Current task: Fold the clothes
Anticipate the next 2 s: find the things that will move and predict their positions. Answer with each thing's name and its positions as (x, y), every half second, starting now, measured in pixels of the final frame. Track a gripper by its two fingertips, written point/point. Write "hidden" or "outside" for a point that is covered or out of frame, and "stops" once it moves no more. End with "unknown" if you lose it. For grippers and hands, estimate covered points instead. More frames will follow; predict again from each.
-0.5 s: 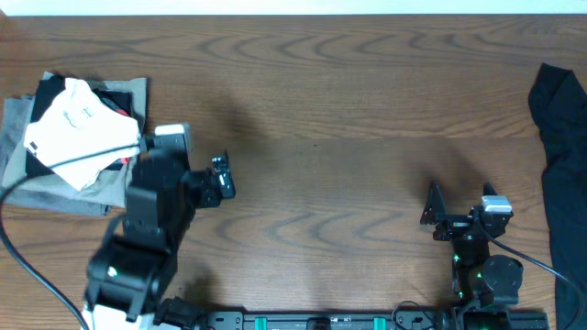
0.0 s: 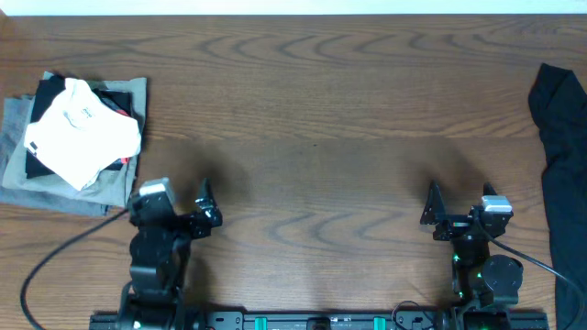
robot's left gripper: (159, 192)/(205, 183) (152, 194)/(196, 185) (144, 194)/(190, 185) stops

